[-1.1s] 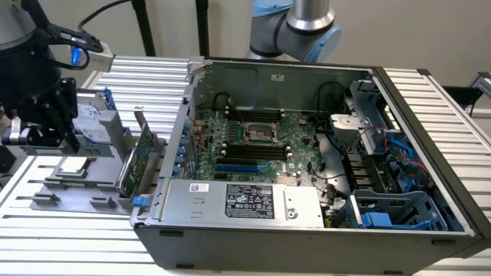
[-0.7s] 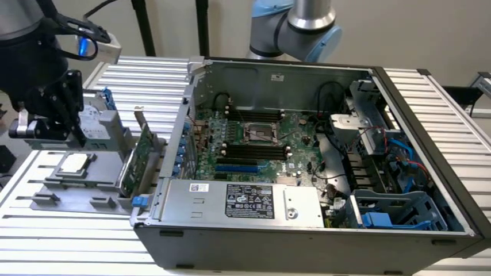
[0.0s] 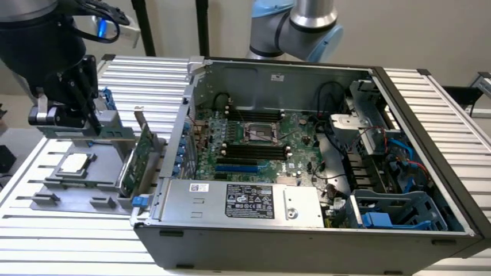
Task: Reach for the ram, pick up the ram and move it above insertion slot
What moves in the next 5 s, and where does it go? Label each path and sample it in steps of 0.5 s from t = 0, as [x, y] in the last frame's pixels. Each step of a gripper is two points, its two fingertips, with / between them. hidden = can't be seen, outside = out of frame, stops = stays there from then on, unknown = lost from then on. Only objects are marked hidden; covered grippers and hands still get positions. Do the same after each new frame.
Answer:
green RAM stick: [87, 132] [96, 125] [109, 123] [123, 123] [138, 123] [154, 123] [170, 123] [185, 124] [201, 124] [217, 124] [233, 123]
gripper: [107, 133]/[107, 135] [119, 125]/[119, 127] [133, 121]/[133, 122] [150, 120]/[150, 122] [167, 120]/[166, 122] [183, 120]/[183, 122] [199, 121]/[199, 122] [215, 121]/[215, 123] [230, 121]/[231, 123] [246, 121]/[246, 123] [261, 122]/[261, 123]

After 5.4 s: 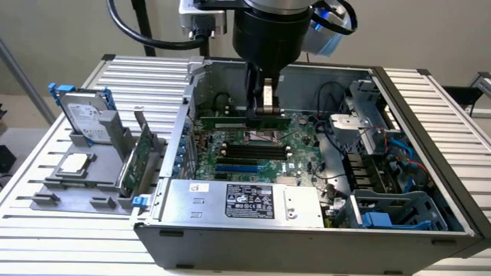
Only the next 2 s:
green RAM stick: [245, 123] [247, 118] [249, 114] [251, 112] [252, 110]
gripper: [272, 121]/[272, 122] [274, 116]/[275, 118] [274, 111]/[274, 113] [275, 109]/[275, 110] [277, 107]/[278, 109]

